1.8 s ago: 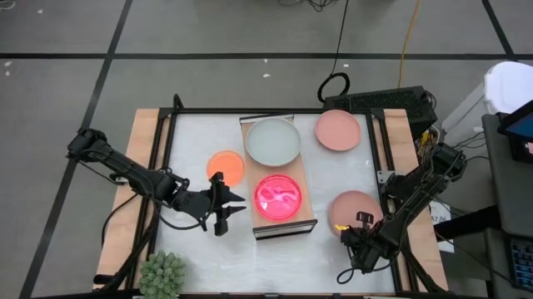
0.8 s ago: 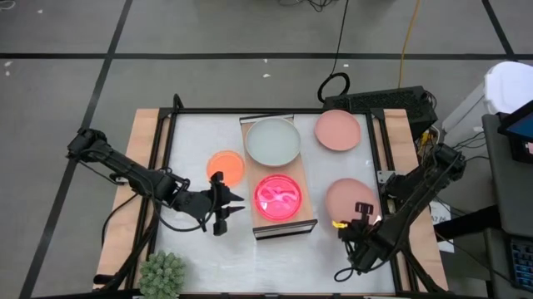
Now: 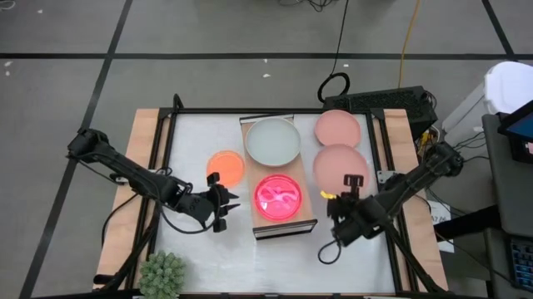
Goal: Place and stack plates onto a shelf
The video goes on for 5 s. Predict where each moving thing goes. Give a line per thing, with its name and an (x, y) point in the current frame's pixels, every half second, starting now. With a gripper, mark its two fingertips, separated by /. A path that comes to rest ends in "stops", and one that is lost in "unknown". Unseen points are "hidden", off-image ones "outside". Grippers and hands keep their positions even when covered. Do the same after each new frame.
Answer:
pink plate: (341, 170) (322, 145) (295, 124) (282, 128) (272, 133) (272, 135) (273, 138) stops
robot's left gripper: (238, 198)/(239, 205) (239, 200)/(240, 207) (239, 200)/(240, 207) (239, 198)/(240, 206) (239, 198)/(240, 205) (238, 199)/(239, 206) (238, 199)/(239, 206) (238, 198)/(239, 205) (238, 198)/(239, 205) (237, 201)/(238, 209) (226, 182)/(227, 188)
robot's right gripper: (341, 198)/(341, 198) (327, 173)/(327, 173) (304, 153)/(304, 153) (288, 152)/(288, 152) (286, 155)/(286, 155) (287, 155)/(287, 155) (289, 157)/(287, 154) (287, 160)/(285, 155) (288, 166)/(286, 160) (295, 185)/(295, 178) (316, 192)/(315, 185)

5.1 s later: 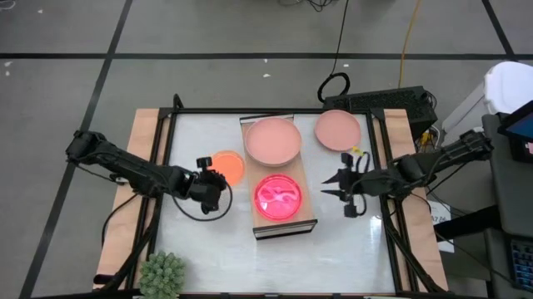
translucent orange plate: (226, 169) (226, 169) (226, 169) (226, 169) (225, 168) (223, 168) (222, 168) (222, 169) (220, 171) (238, 180) (262, 191)
robot's left gripper: (222, 178)/(223, 184) (215, 184)/(214, 190) (216, 183)/(215, 189) (217, 181)/(216, 186) (217, 180)/(216, 185) (217, 184)/(217, 184) (218, 185)/(217, 185) (217, 187)/(217, 187) (211, 189)/(211, 189) (218, 194)/(218, 194) (243, 205)/(243, 205)

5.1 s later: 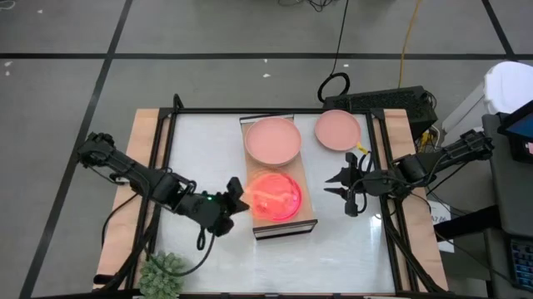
translucent orange plate: (268, 194) (280, 198) stops
robot's left gripper: (248, 207)/(248, 207) (262, 208)/(261, 209) (259, 206)/(257, 209) (260, 204)/(255, 211) (249, 196)/(247, 205) (237, 203)/(236, 212) (231, 192)/(231, 200) (233, 188)/(234, 196) stops
robot's right gripper: (324, 188)/(324, 182) (326, 190)/(326, 184) (326, 191)/(326, 185) (326, 191)/(326, 185) (324, 177)/(326, 171) (327, 157)/(330, 152) (324, 149)/(326, 144) (325, 147)/(327, 143) (327, 147)/(329, 142) (329, 150)/(332, 143) (332, 149)/(334, 143)

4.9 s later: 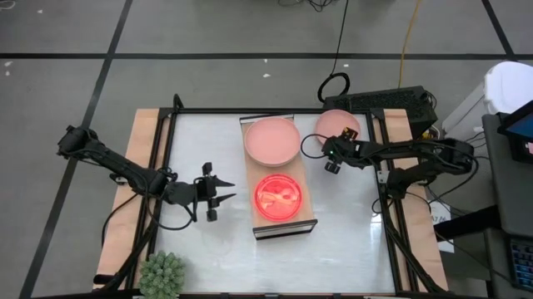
pink plate: (337, 130) (339, 128) (341, 127) (336, 121) (330, 115) (310, 122) (291, 129) (275, 136) (273, 139) stops
robot's right gripper: (331, 148)/(334, 142) (333, 147)/(333, 146) (333, 146)/(333, 146) (330, 147)/(330, 147) (324, 140)/(324, 140) (304, 135)/(304, 135) (283, 150)/(283, 149) (284, 158)/(284, 156) (280, 159)/(280, 153) (281, 162)/(280, 155) (291, 162)/(291, 161)

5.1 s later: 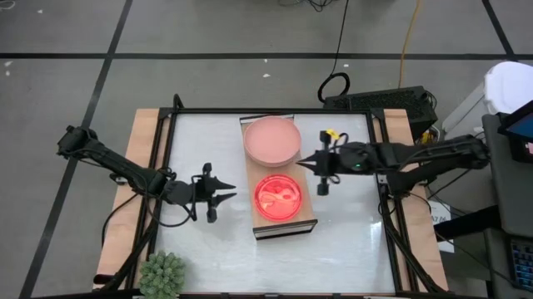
robot's left gripper: (235, 188)/(236, 194) (237, 183)/(237, 183) (237, 185)/(237, 185) (232, 190)/(232, 190) (224, 187)/(224, 187) (221, 186)/(221, 186) (221, 186)/(221, 186) (221, 187)/(221, 187) (221, 187)/(221, 187) (221, 186)/(221, 187) (215, 184)/(215, 185)
robot's right gripper: (295, 161)/(295, 161) (316, 163)/(316, 163) (318, 165)/(318, 165) (319, 172)/(319, 172) (325, 174)/(325, 174) (326, 177)/(326, 177) (328, 179)/(328, 179) (332, 179)/(332, 179) (334, 178)/(334, 178) (333, 175)/(333, 175) (333, 173)/(333, 173)

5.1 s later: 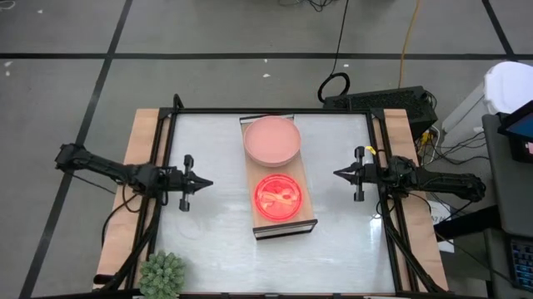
robot's left gripper: (213, 184)/(213, 184) (208, 181)/(208, 181) (208, 178)/(208, 178) stops

